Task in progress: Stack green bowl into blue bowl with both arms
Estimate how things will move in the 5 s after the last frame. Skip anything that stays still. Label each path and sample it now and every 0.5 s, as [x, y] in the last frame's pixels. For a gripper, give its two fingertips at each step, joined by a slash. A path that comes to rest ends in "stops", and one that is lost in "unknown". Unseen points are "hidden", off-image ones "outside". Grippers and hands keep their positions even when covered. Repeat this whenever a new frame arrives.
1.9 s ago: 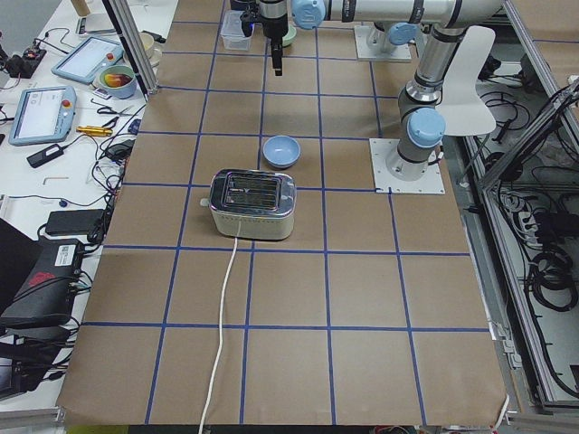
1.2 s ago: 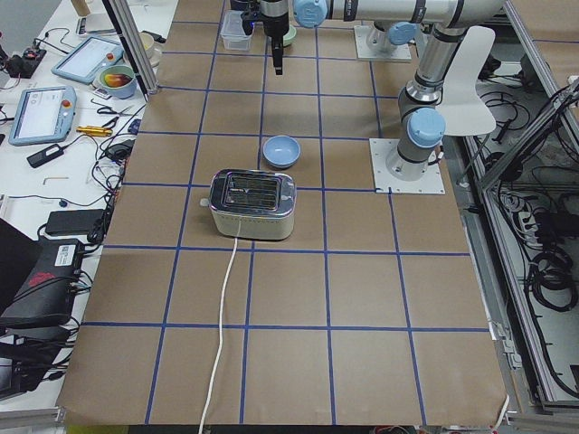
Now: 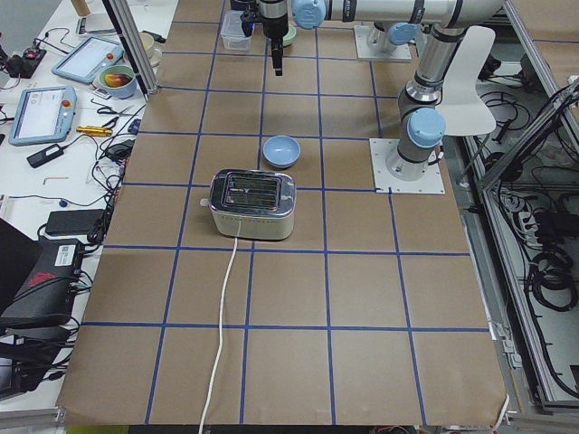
robot's left gripper: [279, 76]/[280, 59] [279, 79]/[279, 61] [277, 100]/[277, 82] [276, 125]/[277, 107] [278, 143]/[279, 124] [278, 156]/[279, 137] [274, 157]/[275, 139] [273, 148]/[271, 130] [273, 146]/[271, 129] [276, 147]/[274, 132] [277, 144]/[276, 139]

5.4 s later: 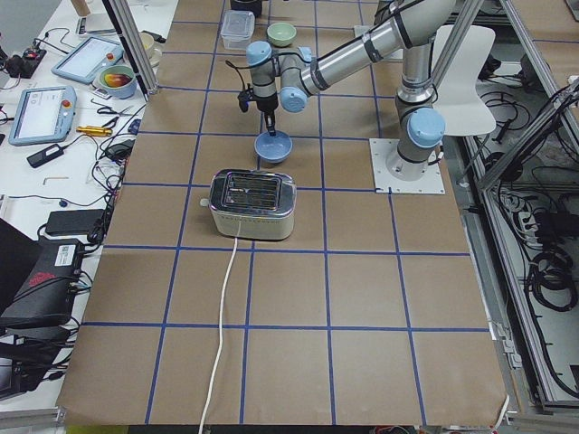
blue bowl: [273, 146] [272, 112] [272, 97] [272, 87] stops
robot's left gripper: [273, 136]/[273, 135] [269, 100]/[269, 99] [272, 81]/[272, 80] [270, 77]/[270, 76] [269, 77]/[269, 75] [267, 74]/[265, 61] [263, 78]/[262, 63] [256, 92]/[256, 75] [254, 109]/[256, 92] [255, 113]/[256, 95] [257, 115]/[259, 97]
robot's right gripper: outside outside outside outside outside outside outside [280, 6]/outside [285, 28]/[286, 13] [284, 41]/[285, 26] [285, 42]/[285, 31]

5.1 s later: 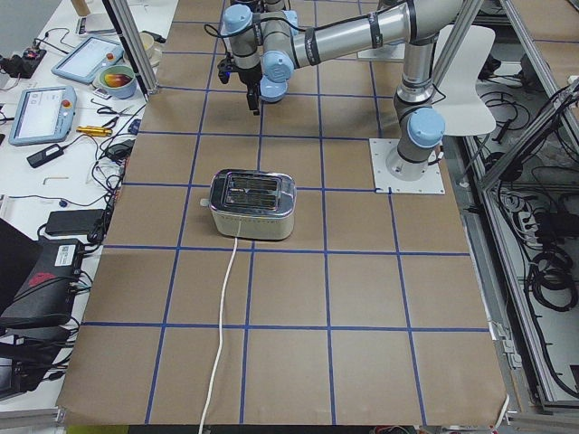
green bowl: hidden hidden hidden hidden hidden hidden [274, 71] [273, 76] [272, 83] stops
robot's left gripper: [257, 115]/[259, 97] [257, 114]/[258, 96] [257, 111]/[258, 93] [256, 110]/[257, 92] [257, 110]/[258, 92] [259, 111]/[260, 93] [259, 111]/[260, 93] [260, 111]/[260, 93] [259, 111]/[260, 93] [258, 107]/[258, 90] [267, 88]/[269, 73]
robot's right gripper: [285, 40]/[286, 33] [283, 32]/[283, 32] [272, 20]/[272, 20] [270, 35]/[270, 35] [271, 57]/[272, 56] [275, 70]/[275, 69] [268, 78]/[268, 78] [269, 82]/[269, 81] [269, 85]/[271, 75] [266, 59]/[267, 43] [264, 21]/[263, 6]

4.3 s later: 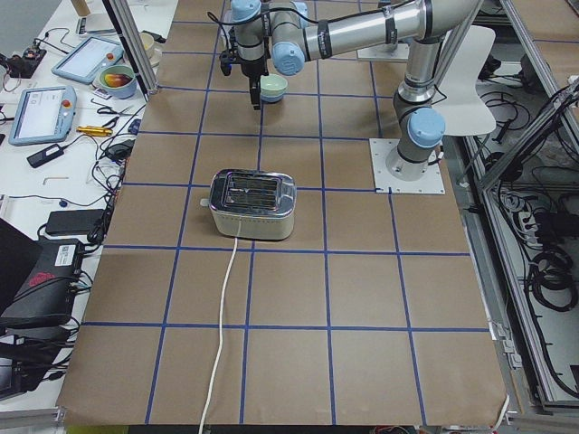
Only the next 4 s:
robot's left gripper: [258, 110]/[258, 92] [262, 97]/[263, 82] [278, 77]/[280, 61] [288, 68]/[292, 52] [285, 73]/[290, 56] [283, 73]/[287, 56] [283, 72]/[288, 55] [283, 70]/[287, 52] [283, 68]/[285, 51]
robot's right gripper: [267, 75]/[269, 58] [264, 34]/[264, 19] [265, 14]/outside [272, 7]/outside outside outside outside stops

